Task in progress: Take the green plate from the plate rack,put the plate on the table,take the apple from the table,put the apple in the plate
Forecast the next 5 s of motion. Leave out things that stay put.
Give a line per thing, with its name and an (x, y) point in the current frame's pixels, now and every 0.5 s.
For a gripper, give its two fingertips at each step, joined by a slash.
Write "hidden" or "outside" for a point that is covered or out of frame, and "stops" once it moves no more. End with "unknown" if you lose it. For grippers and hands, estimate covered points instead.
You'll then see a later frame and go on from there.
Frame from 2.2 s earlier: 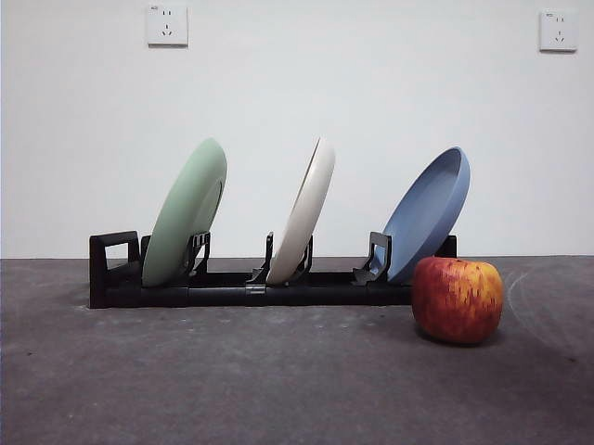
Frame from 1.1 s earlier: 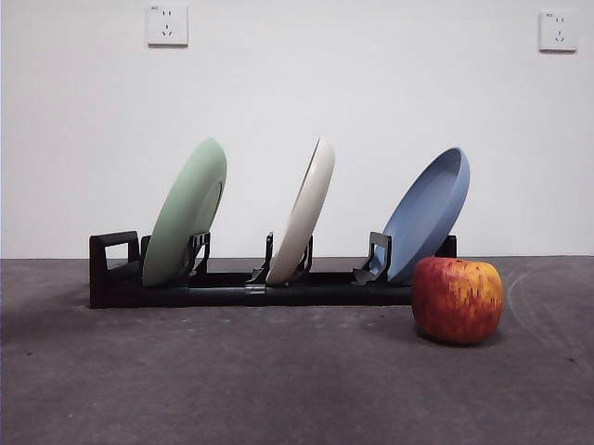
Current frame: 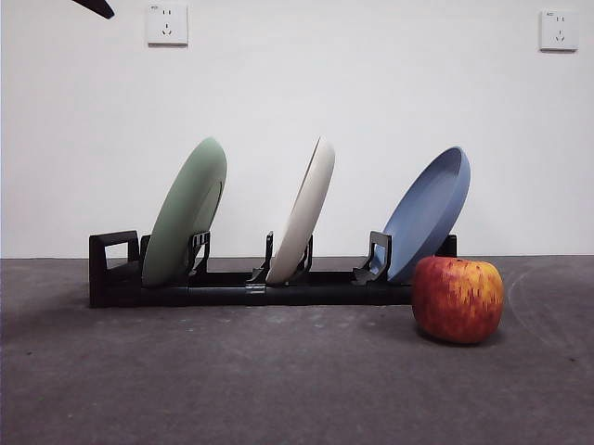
green plate: (185, 212) (185, 212) (185, 212) (186, 211) (192, 184) (200, 119) hidden hidden (139, 205) (168, 326) (167, 337)
left gripper: (112, 17)/(181, 0) (151, 71)/(216, 46) (174, 124)/(231, 105) (188, 153)/(229, 143) (217, 126)/(225, 128) (232, 67)/(239, 70) outside outside (203, 167)/(217, 177) (229, 319)/(251, 335) (214, 326)/(260, 345)

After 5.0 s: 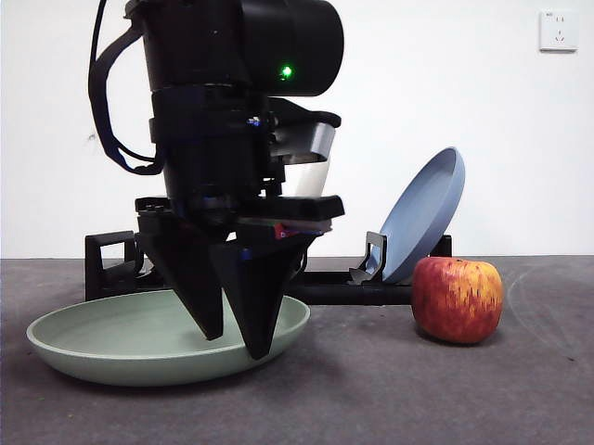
red apple: (458, 299) (458, 299) (458, 299) (458, 299) (458, 299) (439, 264) (341, 164) (207, 133) (195, 258) (187, 291) (188, 300)
left gripper: (213, 337)/(258, 358) (229, 156)/(282, 148) outside outside outside outside outside outside outside outside outside
right gripper: outside outside outside (490, 171)/(572, 195) (434, 247)/(528, 263) (402, 253)/(486, 263) (302, 157)/(380, 178) (167, 125)/(247, 153) (153, 260)/(237, 265) (144, 297)/(232, 296) (146, 307)/(233, 304)

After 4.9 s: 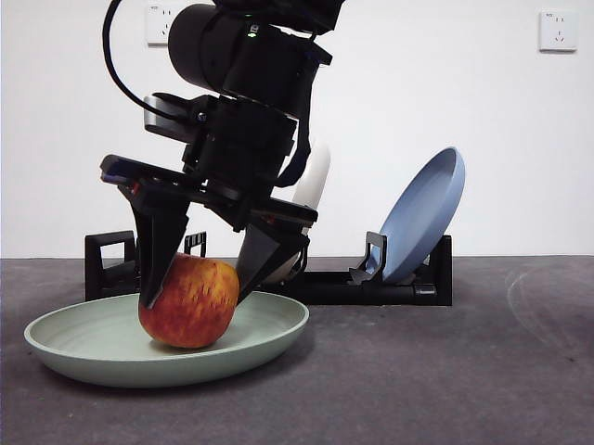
red apple: (188, 300) (184, 300) (175, 302) stops
right gripper: (147, 307)/(233, 304) (141, 305)/(232, 304) (121, 286)/(236, 295) (147, 188)/(261, 206) (297, 46)/(404, 29) outside outside outside (561, 104)/(579, 116) (579, 115)/(568, 110) (580, 116)/(569, 110)

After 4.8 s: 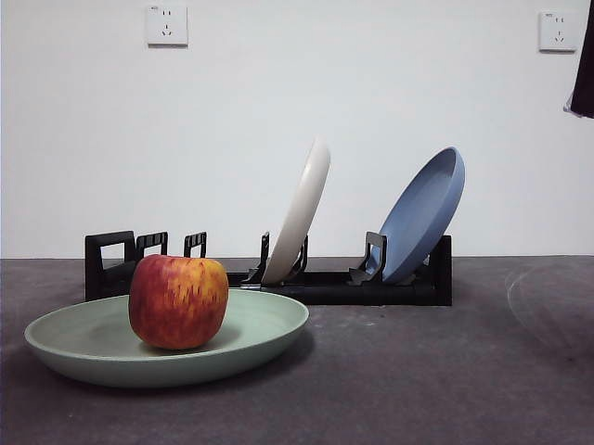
right gripper: (580, 116)/(569, 110) (580, 116)/(569, 110) (581, 116)/(570, 110) (582, 116)/(570, 111) (582, 117)/(571, 111) (559, 61)/(568, 60) outside outside outside outside outside

